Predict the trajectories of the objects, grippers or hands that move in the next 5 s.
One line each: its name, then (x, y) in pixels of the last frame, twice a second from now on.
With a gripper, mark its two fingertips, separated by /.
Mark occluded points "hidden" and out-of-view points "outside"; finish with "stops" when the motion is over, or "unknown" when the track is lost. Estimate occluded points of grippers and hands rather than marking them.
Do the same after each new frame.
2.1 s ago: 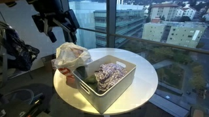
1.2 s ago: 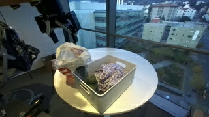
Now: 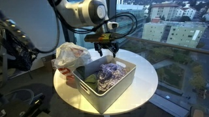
purple floral garment: (110, 77) (110, 77) (110, 77) (110, 78) (109, 78) (106, 67) (104, 44) (92, 13) (77, 6) (68, 13) (70, 26)
gripper: (114, 57)/(102, 56) (118, 65)/(108, 63) (118, 73)/(108, 70) (115, 77)/(109, 75) (112, 75)/(111, 75) (108, 61)/(107, 61) (104, 37)/(103, 37) (92, 3)/(92, 3) outside (67, 2)/(66, 3) (67, 20)/(66, 20)

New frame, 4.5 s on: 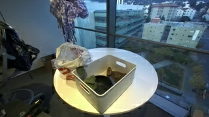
purple floral garment: (68, 12) (70, 25) (72, 38) (73, 50) (71, 54) (69, 59) (69, 62) (70, 64) stops
white and red plastic bag: (72, 61) (72, 61) (72, 62) (72, 63) (71, 65) (70, 67) stops
gripper: (67, 1)/(67, 2) (67, 19)/(66, 19) (70, 31)/(69, 31) (72, 44)/(72, 44) (71, 51)/(70, 52) (67, 56)/(66, 57) (71, 58)/(70, 58) (75, 54)/(69, 57) (77, 47)/(68, 51) (83, 44)/(74, 48) (91, 52)/(81, 55)

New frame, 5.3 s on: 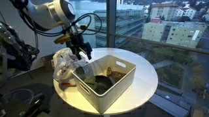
black bowl: (101, 85) (101, 85) (101, 85) (101, 85) (100, 85) (99, 86) (99, 87) (98, 88) (96, 81) (96, 71) (94, 56)
plush carrot with green leaves: (87, 80) (87, 80) (87, 80) (87, 81) (87, 82) (87, 84) (87, 84) (85, 84) (82, 76) (82, 68) (80, 55)
gripper: (90, 59)/(81, 60) (92, 67)/(82, 66) (90, 72)/(81, 69) (95, 75)/(85, 73) (95, 81)/(86, 78) (95, 83)/(87, 81) (93, 84)/(91, 84) (90, 84)/(89, 84) (87, 75)/(87, 75) (88, 65)/(88, 65) (86, 50)/(86, 50)

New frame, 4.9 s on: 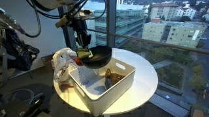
purple floral garment: (68, 66) (68, 66) (68, 67) (68, 67) (68, 68) (68, 69) (68, 70) (68, 72) stops
white and red plastic bag: (68, 66) (68, 66) (68, 67) (68, 68) (69, 69) (69, 69) (69, 70) (69, 70) (70, 70) stops
black bowl: (96, 57) (84, 47) (79, 51) (74, 56) (72, 58) (68, 57) (72, 59) (76, 62) (78, 63) (80, 63) (82, 64)
plush carrot with green leaves: (82, 56) (71, 48) (66, 53) (61, 59) (61, 62) (58, 61) (61, 62) (65, 63) (67, 64) (69, 65) (70, 66)
gripper: (88, 52)/(87, 53) (76, 43)/(76, 43) (69, 49)/(68, 49) (65, 54)/(65, 54) (64, 57)/(64, 57) (60, 56)/(60, 56) (60, 59)/(60, 59) (69, 60)/(69, 60) (77, 60)/(76, 60) (79, 61)/(74, 61) (79, 55)/(72, 55)

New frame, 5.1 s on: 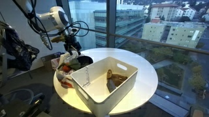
white and red plastic bag: (71, 70) (71, 69) (71, 69) (71, 69) (71, 69) (71, 68) (73, 66) (74, 63) (73, 62) stops
black bowl: (82, 64) (81, 64) (81, 64) (81, 64) (81, 64) (81, 64) (80, 63) (78, 63) (77, 63) stops
gripper: (80, 55)/(72, 55) (85, 52)/(78, 52) (77, 50)/(71, 49) (72, 53)/(69, 50) (71, 57)/(69, 54) (73, 57)/(72, 56) (75, 52)/(75, 52) (76, 44)/(76, 44) (76, 42)/(76, 42) (73, 44)/(72, 43) (70, 44)/(69, 42)

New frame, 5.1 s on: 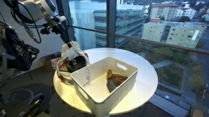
gripper: (71, 47)/(70, 45) (69, 61)/(69, 59) (64, 74)/(63, 72) (65, 75)/(65, 73) (69, 76)/(70, 73) (67, 78)/(68, 75) (67, 78)/(68, 74) (68, 76)/(68, 72) (68, 77)/(68, 73) (70, 81)/(69, 77) (70, 83)/(69, 82)

